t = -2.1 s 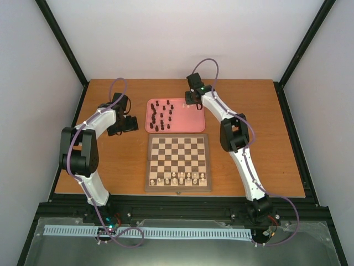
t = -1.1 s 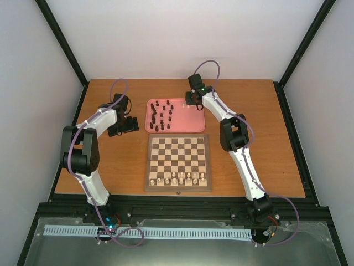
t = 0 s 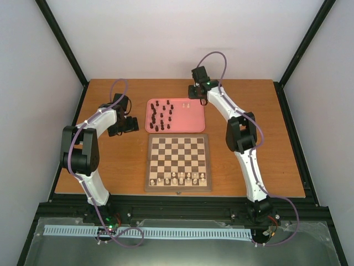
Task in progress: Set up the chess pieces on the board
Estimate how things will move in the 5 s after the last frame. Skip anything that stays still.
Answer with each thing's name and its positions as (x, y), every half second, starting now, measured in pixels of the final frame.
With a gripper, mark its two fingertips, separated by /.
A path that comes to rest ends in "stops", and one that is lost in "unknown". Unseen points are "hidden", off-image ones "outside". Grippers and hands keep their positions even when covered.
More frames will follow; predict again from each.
robot's right gripper: (194, 94)/(195, 94) (180, 116)/(182, 116) (164, 152)/(165, 151) (162, 163)/(163, 162) (162, 170)/(163, 169) (162, 171)/(163, 170) (163, 171)/(164, 170) (161, 172)/(165, 169) (159, 160)/(166, 156) (180, 110)/(188, 109) (185, 103)/(192, 102)

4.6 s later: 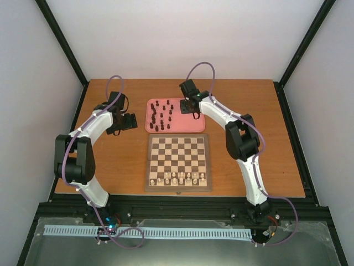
robot's right gripper: (184, 109)/(191, 108) (186, 101)/(193, 100) (186, 104)/(192, 103) (187, 106)/(189, 106) (191, 109)/(192, 109) (171, 134)/(173, 134) (159, 168)/(160, 167) (158, 171)/(160, 169) (158, 174)/(159, 173) stops

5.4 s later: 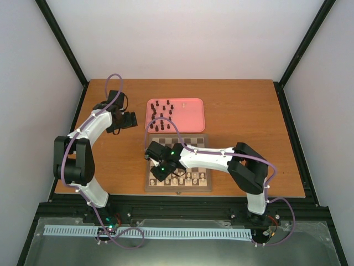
robot's right gripper: (157, 175)/(159, 173) (156, 175)/(159, 172) (156, 174)/(160, 170) (158, 159)/(164, 154) (173, 102)/(180, 100) (181, 101)/(188, 99) (180, 105)/(185, 104) (181, 107)/(186, 106) stops

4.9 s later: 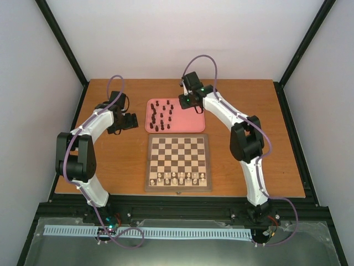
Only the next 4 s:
robot's right gripper: (184, 103)/(185, 102) (162, 151)/(163, 151) (155, 169)/(156, 168) (154, 174)/(155, 173) (153, 175)/(154, 174) (152, 175)/(153, 174) (152, 176)/(155, 172) (148, 170)/(155, 161) (171, 127)/(190, 119)

